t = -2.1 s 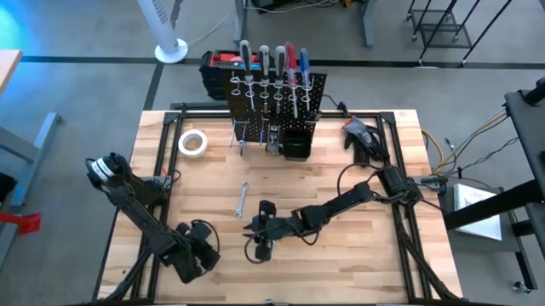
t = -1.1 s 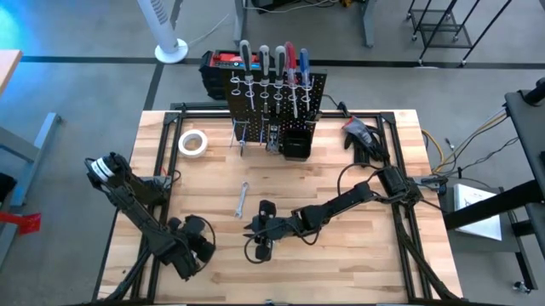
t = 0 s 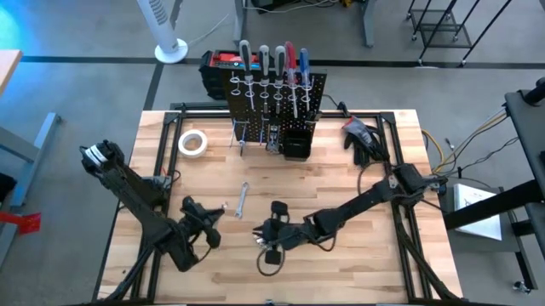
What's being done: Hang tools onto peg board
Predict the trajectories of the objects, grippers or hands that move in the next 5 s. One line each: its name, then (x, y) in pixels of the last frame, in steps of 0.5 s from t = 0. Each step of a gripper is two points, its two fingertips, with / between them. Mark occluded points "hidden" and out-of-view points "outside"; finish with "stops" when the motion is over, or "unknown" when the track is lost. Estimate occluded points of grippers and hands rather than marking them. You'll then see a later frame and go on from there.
small silver wrench: (219, 216) (242, 192) (239, 167) (243, 163) (244, 158) (242, 150) stops
robot's left gripper: (223, 211)/(223, 211) (240, 186)/(240, 186) (241, 162)/(241, 162) (244, 156)/(244, 156) (245, 154)/(245, 154) (241, 166)/(245, 171) (234, 188)/(239, 192) (241, 189)/(247, 194) (240, 192)/(241, 193) (244, 199)/(244, 199) (242, 188)/(242, 188)
robot's right gripper: (253, 233)/(253, 230) (273, 222)/(273, 221) (284, 218)/(284, 216) (283, 214)/(283, 213) (282, 214)/(283, 213) (283, 215)/(283, 214) (283, 215)/(283, 214) (284, 221)/(284, 220) stops

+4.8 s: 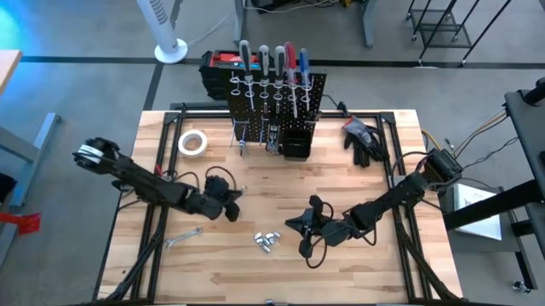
silver combination wrench: (236, 200) (232, 186) (236, 173) (237, 165) (237, 162) (240, 157) (244, 150) stops
robot's left gripper: (241, 193)/(241, 193) (234, 177)/(234, 177) (242, 165)/(242, 165) (241, 156)/(241, 156) (241, 155)/(241, 155) (243, 162)/(246, 167) (243, 196)/(244, 202) (240, 223)/(240, 229) (223, 223)/(224, 229) (200, 233)/(201, 239) (193, 224)/(194, 230)

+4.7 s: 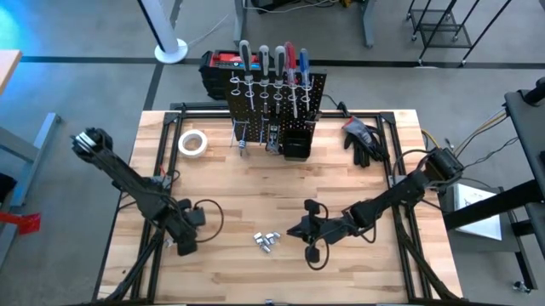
silver combination wrench: (183, 237) (187, 236) (191, 235) (194, 234) (197, 233) (199, 233) hidden (240, 208) (250, 208) (257, 210) (257, 212)
robot's left gripper: (195, 230)/(196, 236) (194, 224)/(195, 230) (204, 226)/(204, 229) (213, 222)/(214, 225) (209, 223)/(210, 227) (214, 222)/(215, 224) (227, 210)/(227, 210) (243, 196)/(243, 196) (253, 196)/(253, 196) stops
robot's right gripper: (287, 233)/(287, 232) (284, 234)/(284, 233) (284, 233)/(284, 232) (283, 232)/(283, 231) (283, 232)/(284, 231) (283, 232)/(283, 231) (280, 232)/(280, 231) (262, 228)/(262, 226) (244, 225)/(249, 214) (247, 217)/(250, 212) (259, 210)/(259, 209)

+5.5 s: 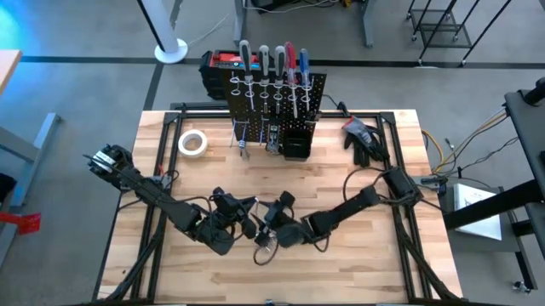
silver combination wrench: (256, 212) (253, 212) (248, 197) (242, 178) (244, 167) (241, 181) (249, 199) (265, 207) (281, 216) stops
robot's left gripper: (256, 198)/(256, 198) (254, 197)/(254, 197) (238, 196)/(238, 196) (222, 196)/(222, 196) (223, 198)/(223, 198) (222, 194)/(222, 194) (230, 215)/(230, 215) (235, 206)/(235, 206) (250, 211)/(250, 212) (268, 207)/(268, 214) (279, 209)/(278, 217)
robot's right gripper: (251, 211)/(258, 201) (252, 202)/(252, 202) (246, 211)/(246, 211) (235, 182)/(235, 182) (237, 164)/(237, 164) (235, 182)/(235, 182) (238, 214)/(238, 214) (256, 218)/(256, 218) (275, 221)/(275, 221) (270, 219)/(270, 219) (270, 217)/(270, 217)

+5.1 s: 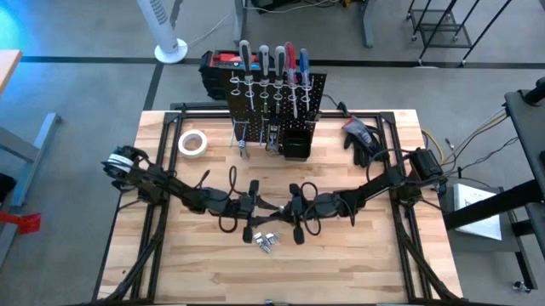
silver combination wrench: (278, 215) (278, 214) (270, 205) (260, 188) (255, 176) (248, 169) (244, 166) (244, 165) (244, 165) (246, 163) (245, 159)
robot's left gripper: (280, 210)/(279, 218) (285, 209)/(285, 212) (274, 201)/(274, 201) (257, 179)/(257, 179) (256, 168)/(256, 168) (246, 164)/(246, 164) (246, 163)/(246, 163) (246, 160)/(246, 160) (246, 161)/(246, 161) (245, 160)/(245, 160) (248, 157)/(248, 157)
robot's right gripper: (270, 216)/(270, 216) (269, 215)/(269, 215) (269, 213)/(269, 212) (269, 209)/(269, 204) (265, 189)/(265, 188) (258, 179)/(258, 179) (249, 178)/(249, 178) stops

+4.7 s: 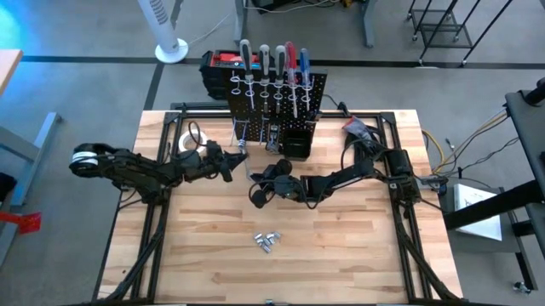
silver combination wrench: (246, 162) (244, 156) (242, 151) stops
small chrome socket: (267, 248) (267, 248) (267, 248) (267, 248) (267, 248) (266, 249) (263, 254) stops
robot's left gripper: (247, 157)/(247, 157) (245, 159)/(246, 160) (243, 170)/(246, 174) (236, 193)/(239, 199) (244, 224)/(246, 230) (252, 232)/(254, 238) stops
robot's right gripper: (251, 176)/(251, 176) (245, 180)/(249, 176) (252, 198)/(256, 188) (279, 225)/(281, 217) (285, 246)/(286, 238) (278, 242)/(279, 234) (274, 240)/(275, 233) (275, 238)/(275, 234) (273, 236)/(274, 231) (269, 237)/(272, 225) (272, 231)/(275, 221)

